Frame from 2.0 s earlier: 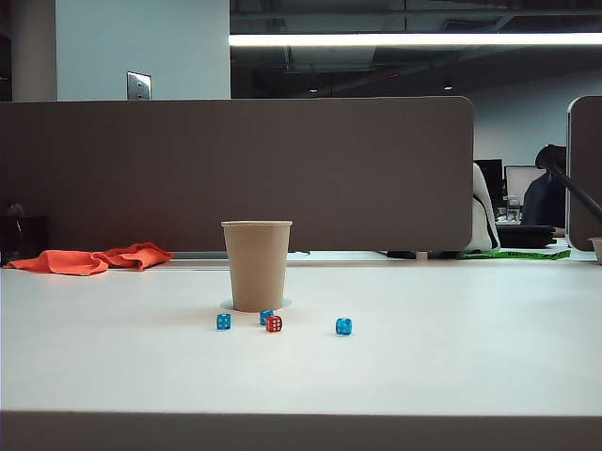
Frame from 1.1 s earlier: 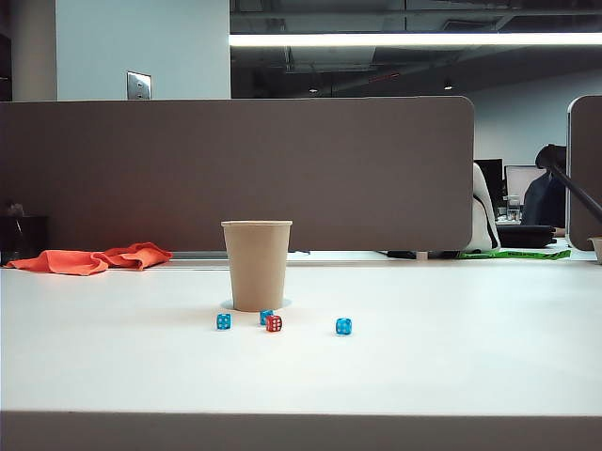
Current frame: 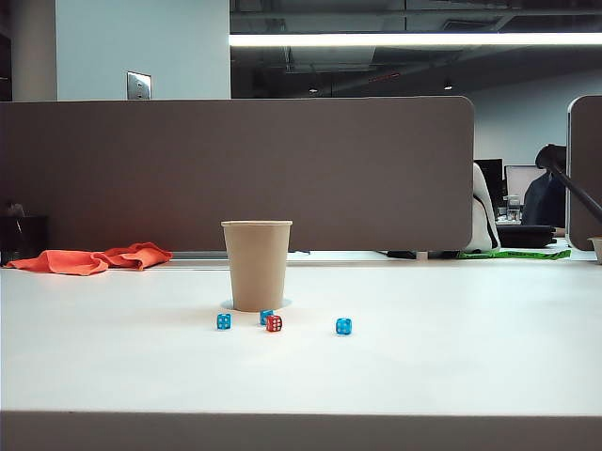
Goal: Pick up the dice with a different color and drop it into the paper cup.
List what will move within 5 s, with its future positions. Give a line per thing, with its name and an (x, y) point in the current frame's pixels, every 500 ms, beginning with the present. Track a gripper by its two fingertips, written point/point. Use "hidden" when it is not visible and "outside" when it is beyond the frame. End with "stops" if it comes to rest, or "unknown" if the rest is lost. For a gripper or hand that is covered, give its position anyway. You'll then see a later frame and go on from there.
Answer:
robot's left gripper: outside outside outside (1, 98)/(1, 98) (5, 88)/(5, 88) (5, 87)/(5, 87) (7, 86)/(7, 86) (7, 86)/(7, 86) (7, 86)/(7, 86) (8, 72)/(8, 72) (9, 58)/(9, 58)
robot's right gripper: outside (437, 120)/(440, 120) (336, 179)/(339, 179) (314, 209)/(317, 209) (290, 246)/(309, 247) (267, 257)/(292, 259) (265, 286)/(303, 285) (259, 301)/(303, 299) (253, 297)/(297, 293) (231, 287)/(276, 284) (248, 295)/(292, 290)

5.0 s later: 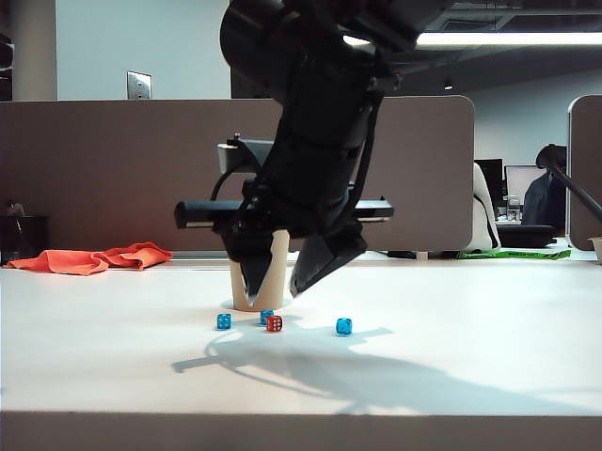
red die: (274, 324) (273, 324) (273, 323) (273, 324) (272, 324) (269, 325) (268, 325) (267, 325) (263, 325) (259, 325) (258, 325)
robot's right gripper: (248, 298)/(292, 293) (242, 328)/(287, 322) (242, 320)/(286, 315) (242, 328)/(285, 323) (246, 330)/(280, 326) (252, 330)/(275, 327) (254, 330)/(273, 328) (254, 330)/(272, 328) (246, 319)/(265, 318) (244, 304)/(263, 303) (239, 310)/(272, 307)

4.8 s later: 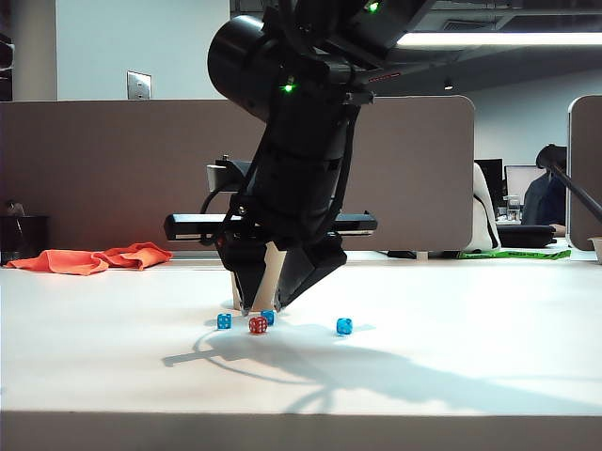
red die: (258, 325) (258, 325) (258, 325) (258, 325) (256, 326) (254, 326) (254, 326) (252, 291) (238, 205) (250, 158) (267, 145)
robot's right gripper: (244, 313)/(277, 310) (239, 312)/(272, 309) (236, 320)/(269, 317) (232, 331)/(265, 327) (236, 330)/(258, 327) (242, 331)/(256, 330) (244, 331)/(254, 330) (244, 294)/(254, 293) (228, 225)/(238, 226) (222, 139)/(232, 141) (260, 145)/(268, 147)

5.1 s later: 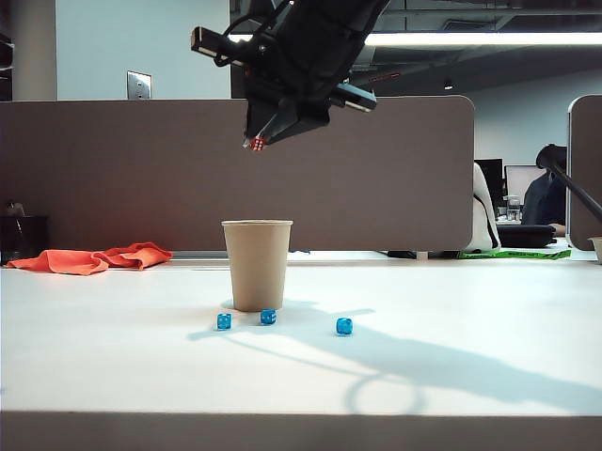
red die: (257, 144) (254, 170) (253, 172) (257, 173) hidden (328, 261) (360, 276) (370, 275) stops
robot's left gripper: (9, 58)/(9, 58) (9, 58)/(9, 58) (9, 58)/(9, 58) (9, 58)/(9, 58) (9, 58)/(9, 58) (9, 58)/(9, 58) (9, 58)/(9, 58) (9, 58)/(9, 58) (9, 58)/(9, 58) (9, 64)/(9, 64) (6, 76)/(6, 76)
robot's right gripper: (247, 141)/(255, 144) (244, 169)/(252, 171) (240, 169)/(254, 172) (237, 168)/(257, 173) (231, 167)/(262, 174) (230, 170)/(261, 177) (261, 170)/(272, 172) (295, 166)/(298, 165) (348, 150)/(351, 150) (393, 146)/(395, 146) (414, 157)/(416, 157)

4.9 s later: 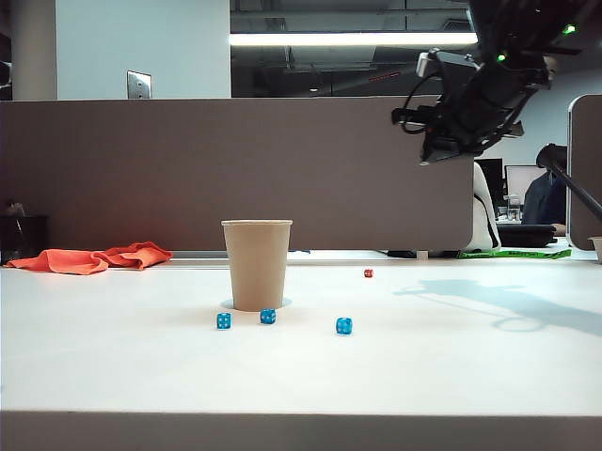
robot's left gripper: (6, 76)/(6, 76) (6, 76)/(6, 76) (4, 78)/(4, 78) (4, 86)/(4, 86) (4, 86)/(4, 86) (3, 89)/(3, 89) (3, 92)/(3, 92) stops
robot's right gripper: (415, 160)/(417, 160) (388, 162)/(390, 163) (381, 196)/(383, 196) (371, 229)/(391, 229) (359, 235)/(380, 235) (357, 253)/(379, 252) (355, 248)/(376, 247) (358, 260)/(379, 258) (356, 268)/(377, 266) (355, 255)/(376, 254) (365, 252)/(387, 257)

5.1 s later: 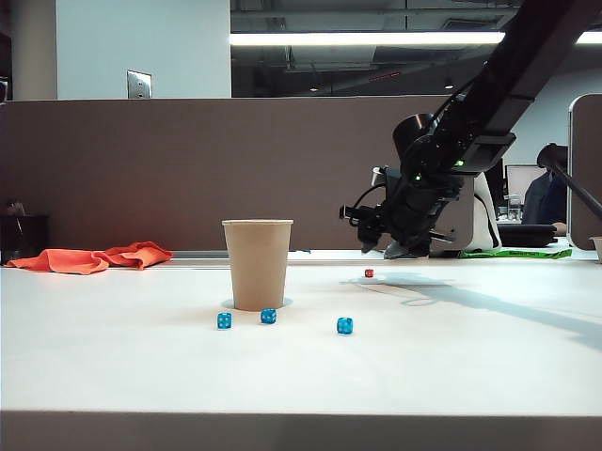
red die: (369, 273) (369, 273) (369, 273) (369, 273) (369, 273) (369, 273) (368, 273) (356, 273) stops
robot's right gripper: (363, 252)/(386, 257) (362, 242)/(386, 247) (359, 261)/(383, 265) (363, 262)/(388, 264) (363, 264)/(387, 266) (357, 262)/(381, 265) (354, 269)/(378, 272) (340, 273)/(360, 273) (349, 274)/(366, 274) (348, 274)/(364, 274) (349, 273)/(360, 273)

